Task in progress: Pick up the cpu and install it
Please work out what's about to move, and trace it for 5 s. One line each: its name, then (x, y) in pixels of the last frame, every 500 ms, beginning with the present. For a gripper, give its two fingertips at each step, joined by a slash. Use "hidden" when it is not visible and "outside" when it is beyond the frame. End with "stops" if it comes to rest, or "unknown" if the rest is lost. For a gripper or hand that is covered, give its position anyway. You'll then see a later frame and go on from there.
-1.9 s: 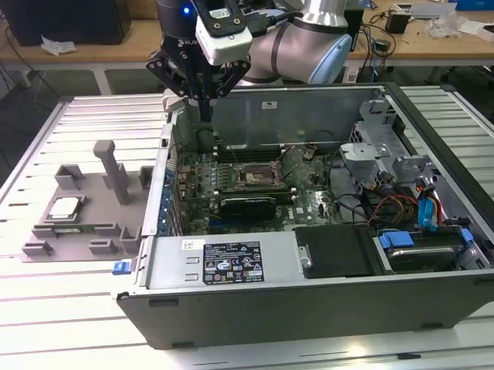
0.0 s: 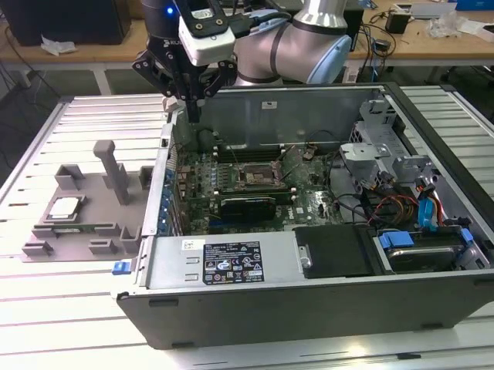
gripper: (196, 119)/(195, 119) (187, 120)/(187, 120) (175, 120)/(174, 120) (164, 120)/(163, 120) (151, 120)/(151, 120) (141, 120)/(140, 120) (128, 121)/(127, 121) (116, 121)/(116, 121) (102, 121)/(102, 121) (86, 121)/(85, 121) (76, 122)/(76, 122)

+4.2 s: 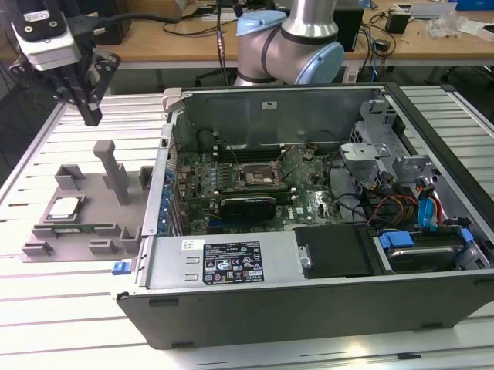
gripper: (92, 121)/(92, 121) (82, 121)/(82, 121) (67, 122)/(66, 122) (56, 123)/(56, 123) (53, 130)/(53, 130) (52, 135)/(52, 136) (51, 140)/(50, 140) (51, 146)/(50, 146) (51, 151)/(51, 151) (52, 157)/(51, 157) (51, 160)/(51, 160)

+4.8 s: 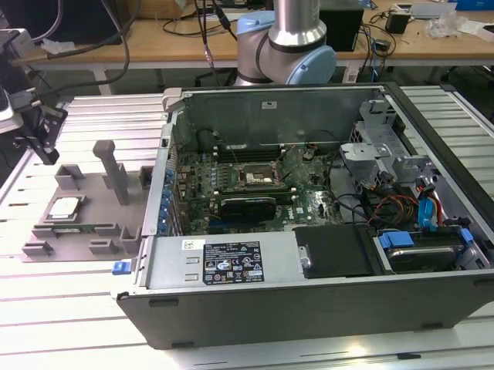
gripper: (51, 160)/(51, 160) (51, 160)/(51, 160) (51, 160)/(51, 160) (51, 160)/(51, 160) (48, 162)/(48, 162) (46, 163)/(46, 163) (44, 165)/(43, 165) (41, 166)/(41, 166) (38, 168)/(38, 168) (37, 169)/(36, 169) (36, 173)/(36, 173)

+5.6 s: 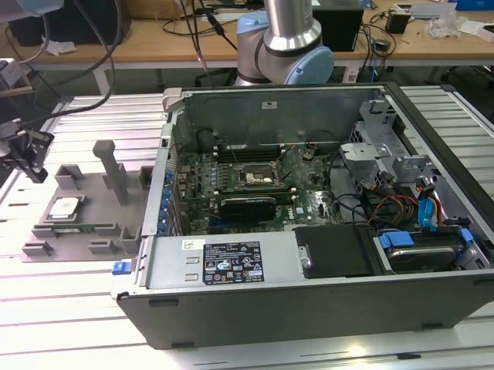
gripper: (41, 179)/(40, 179) (48, 185)/(48, 185) (53, 191)/(53, 191) (56, 197)/(55, 197) (59, 201)/(58, 201) (60, 203)/(60, 203) (62, 203)/(59, 203) (72, 202)/(47, 203) (74, 202)/(44, 202) (75, 203)/(45, 204) (77, 206)/(47, 207)

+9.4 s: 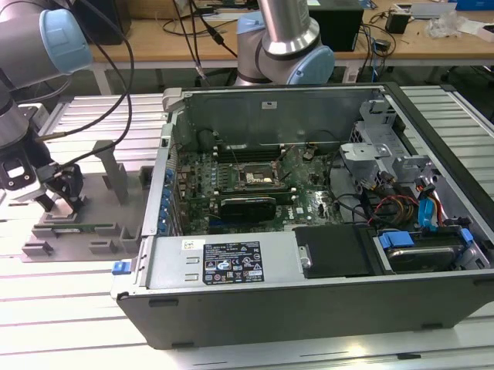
silver square CPU: (63, 207) (63, 207) (63, 207) (63, 207) (63, 207) (63, 207) (63, 207) (60, 204) (58, 200) (55, 197) (52, 194)
gripper: (74, 205)/(51, 206) (74, 205)/(51, 206) (76, 204)/(48, 206) (76, 206)/(49, 207) (77, 206)/(50, 207) (77, 207)/(50, 208) (75, 207)/(52, 208) (74, 205)/(51, 206) (72, 201)/(48, 202) (69, 197)/(44, 198) (66, 192)/(41, 193)

